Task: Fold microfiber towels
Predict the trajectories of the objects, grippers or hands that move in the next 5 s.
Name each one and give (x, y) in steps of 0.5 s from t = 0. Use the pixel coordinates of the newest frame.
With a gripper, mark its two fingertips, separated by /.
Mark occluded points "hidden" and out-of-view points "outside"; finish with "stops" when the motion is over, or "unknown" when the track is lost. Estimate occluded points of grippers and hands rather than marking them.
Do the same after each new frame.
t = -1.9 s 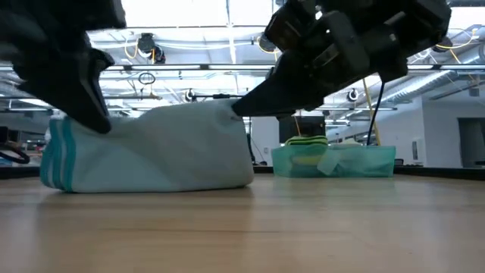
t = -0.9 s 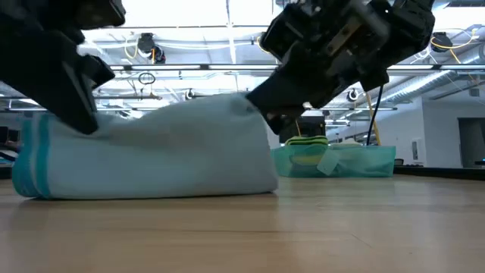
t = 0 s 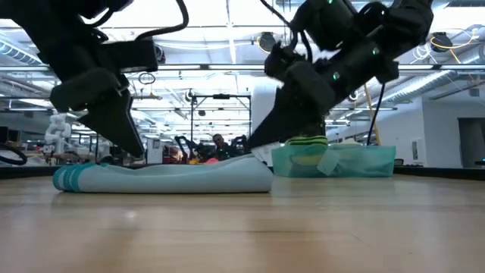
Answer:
light blue towel with teal trim: (165, 177) (164, 178) (159, 179) (154, 178) (153, 178) (148, 179) (143, 179) (143, 178) (148, 178) (162, 174) (178, 167)
robot's left gripper: (142, 151)/(141, 154) (172, 132)/(173, 132) (158, 176)/(158, 181) (163, 117)/(162, 119) (229, 130)/(233, 139) (247, 175)/(256, 190) (242, 159)/(252, 173) (226, 172)/(236, 186) (226, 192)/(228, 196) (239, 158)/(239, 158) (236, 134)/(236, 135)
robot's right gripper: (248, 148)/(250, 150) (231, 106)/(229, 113) (233, 178)/(234, 178) (291, 107)/(288, 111) (335, 107)/(330, 111) (359, 98)/(350, 103) (367, 100)/(358, 105) (365, 95)/(357, 100) (365, 95)/(356, 101) (363, 91)/(355, 98) (326, 105)/(316, 111)

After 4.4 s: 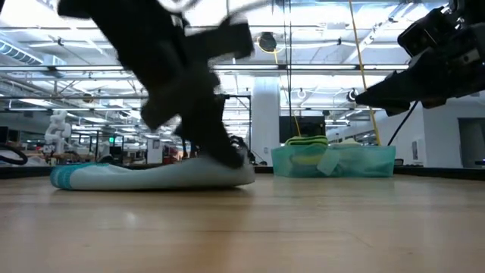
light blue towel with teal trim: (159, 175) (175, 168) (171, 160) (144, 150) (99, 136) (91, 128) (163, 126) (237, 121) (275, 119) (277, 118) (285, 136)
robot's left gripper: (235, 168)/(235, 169) (238, 141)/(238, 142) (224, 115)/(224, 115) (191, 89)/(191, 89) (141, 57)/(141, 57) (134, 48)/(134, 48) (173, 56)/(173, 56) (272, 37)/(272, 37) (283, 48)/(283, 48) (281, 53)/(281, 53) (292, 83)/(293, 83)
robot's right gripper: (364, 94)/(356, 100) (340, 103)/(333, 109) (257, 128)/(246, 127) (209, 138)/(201, 132) (190, 109)/(185, 112) (151, 106)/(149, 112) (198, 79)/(198, 80) (292, 46)/(292, 46) (301, 61)/(301, 61) (300, 77)/(300, 77) (321, 91)/(321, 92)

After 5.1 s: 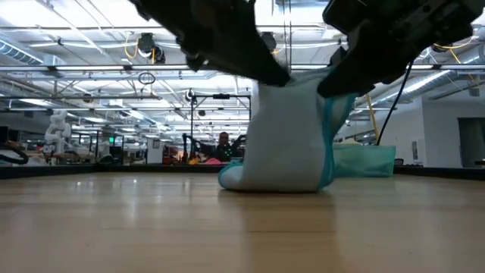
light blue towel with teal trim: (286, 140) (271, 146) (260, 165) (264, 167) (268, 168) (266, 172) (265, 174) (265, 174) (269, 174) (277, 155) (285, 138)
robot's left gripper: (283, 83)/(284, 83) (249, 99)/(249, 99) (234, 141)/(236, 141) (242, 144)/(250, 143) (246, 93)/(260, 87) (235, 103)/(246, 98) (238, 77)/(237, 80) (257, 133)/(243, 169) (262, 170)/(252, 205) (262, 163)/(260, 167) (275, 110)/(275, 111)
robot's right gripper: (317, 95)/(316, 96) (294, 101)/(292, 103) (272, 138)/(271, 140) (286, 131)/(284, 136) (267, 103)/(264, 109) (267, 188)/(267, 188) (271, 106)/(271, 112) (300, 114)/(298, 120) (294, 143)/(293, 144) (315, 118)/(311, 118) (299, 110)/(295, 99)

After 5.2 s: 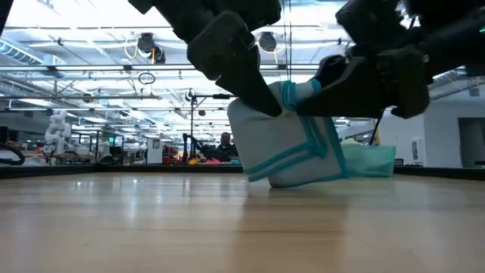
light blue towel with teal trim: (287, 135) (288, 136) (303, 117) (329, 97) (348, 111) (353, 140) (351, 140) (351, 141) (351, 145) stops
robot's left gripper: (276, 112)/(276, 113) (280, 112)/(280, 112) (254, 88)/(262, 97) (229, 67)/(237, 72) (223, 74)/(231, 77) (226, 71)/(234, 74) (225, 73)/(234, 75) (226, 73)/(234, 75) (231, 71)/(239, 72) stops
robot's right gripper: (293, 113)/(286, 105) (276, 121)/(275, 121) (296, 113)/(295, 112) (317, 87)/(318, 84) (341, 100)/(342, 97) (344, 134)/(344, 130) (334, 134)/(337, 125) (321, 102)/(327, 102) (310, 114)/(311, 114) (320, 150)/(320, 150) (324, 125)/(324, 125)

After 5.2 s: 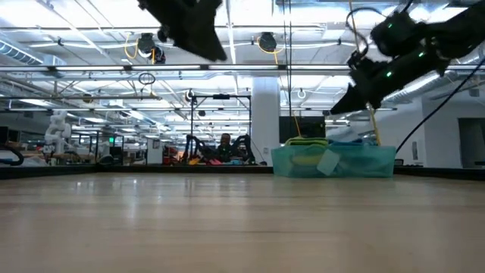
robot's left gripper: (218, 63)/(226, 64) (196, 78)/(203, 80) (195, 78)/(195, 78) (169, 79)/(169, 78) (166, 72)/(166, 72) (166, 72)/(166, 72) (164, 73)/(164, 73) (163, 73)/(163, 73) (149, 85)/(148, 84) (122, 61)/(121, 61) (107, 53)/(106, 53)
robot's right gripper: (330, 113)/(330, 113) (351, 83)/(351, 83) (356, 90)/(356, 90) (363, 92)/(363, 92) (364, 75)/(364, 75) (365, 66)/(365, 66) (381, 84)/(381, 84) (386, 86)/(386, 86) stops

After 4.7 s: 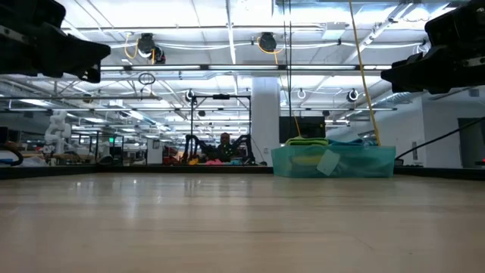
robot's left gripper: (111, 51)/(110, 51) (111, 62)/(110, 61) (115, 65)/(114, 65) stops

